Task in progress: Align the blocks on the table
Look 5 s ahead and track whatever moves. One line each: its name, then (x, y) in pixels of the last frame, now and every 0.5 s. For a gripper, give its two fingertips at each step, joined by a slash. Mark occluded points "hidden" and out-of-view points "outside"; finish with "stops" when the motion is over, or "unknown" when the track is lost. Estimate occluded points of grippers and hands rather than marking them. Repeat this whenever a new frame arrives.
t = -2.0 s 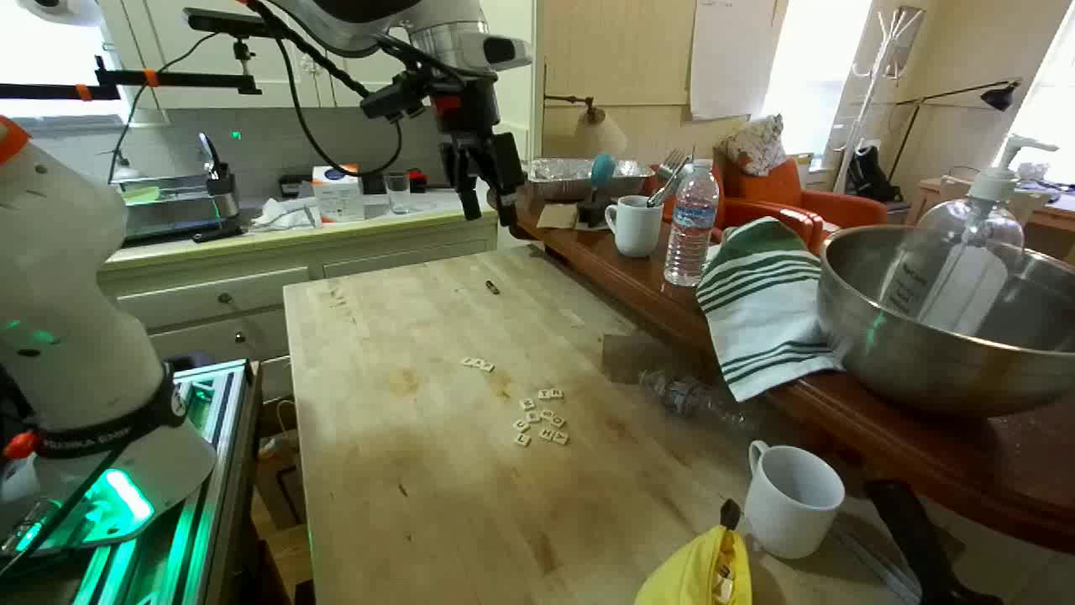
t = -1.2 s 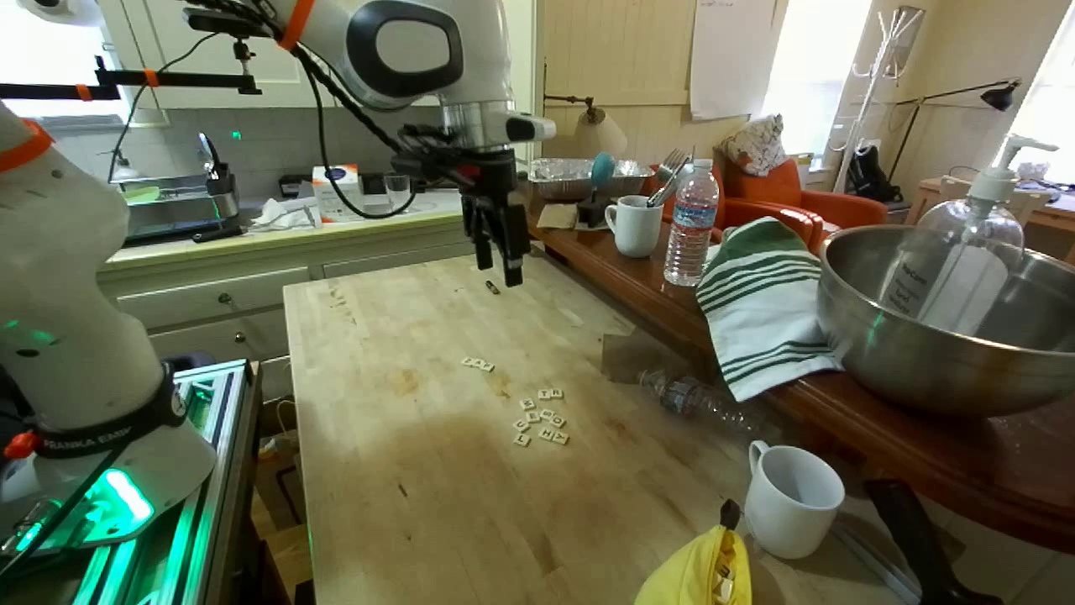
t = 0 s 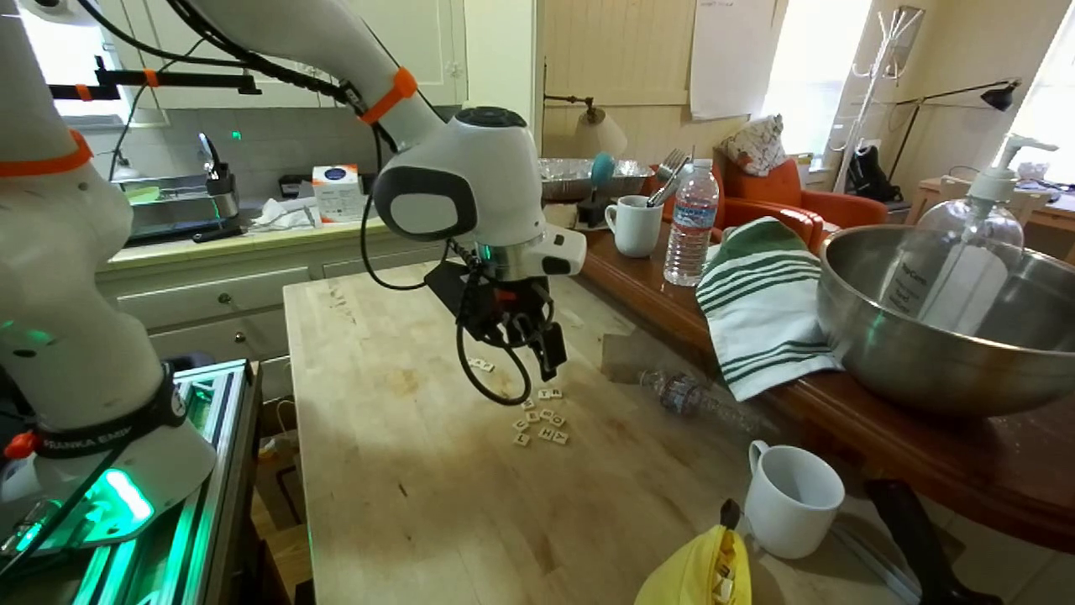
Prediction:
cream letter tile: (546, 413) (546, 413) (546, 413) (546, 413) (550, 413) (563, 407) (575, 400) (575, 391) (557, 380) (524, 375) (498, 378)
gripper: (548, 377)/(517, 346) (548, 382)/(519, 351) (547, 397)/(536, 383) (545, 406)/(544, 405) (552, 409)/(552, 409) (564, 399)/(563, 398) (578, 395)/(578, 395) (580, 386)/(579, 386) (564, 373)/(563, 373) (525, 370)/(525, 370) (498, 374)/(498, 374)

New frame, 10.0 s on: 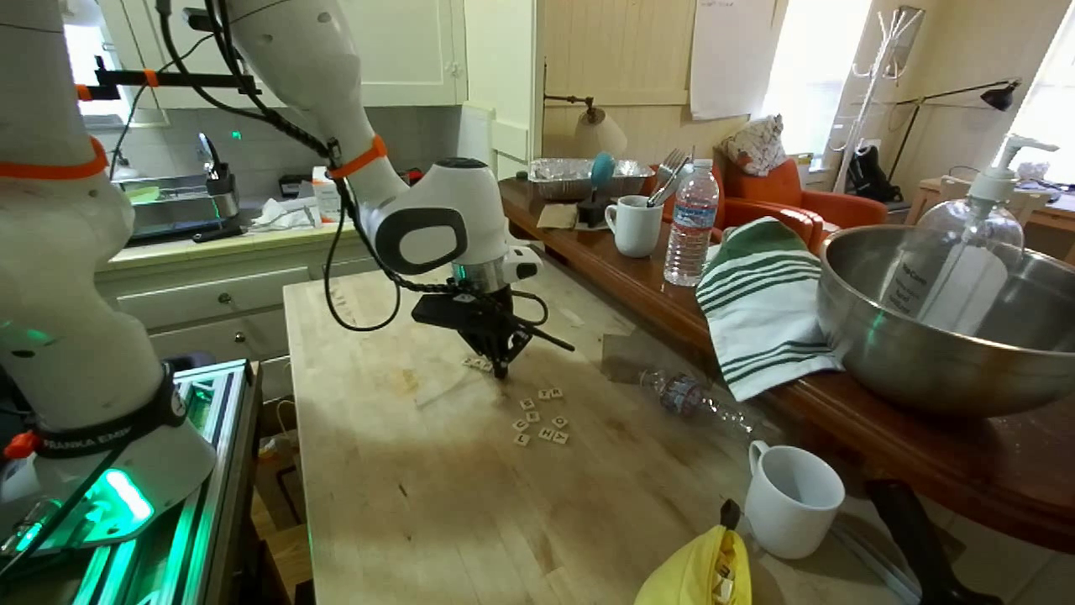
gripper: (503, 374)/(502, 374) (503, 373)/(502, 373) (503, 372)/(503, 372) (501, 372)/(500, 372) (498, 373)/(498, 373) (502, 368)/(501, 368) (496, 362)/(495, 362) (478, 358)/(478, 358) stops

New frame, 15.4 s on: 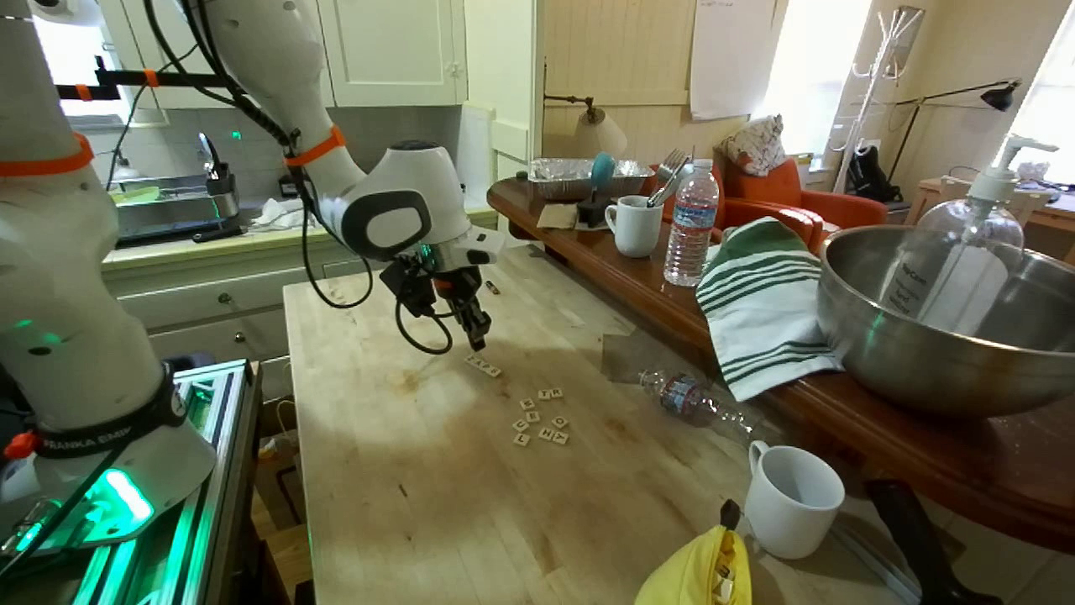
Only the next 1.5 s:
gripper: (481, 347)/(478, 345) (488, 348)/(469, 336) (497, 343)/(464, 328) unknown

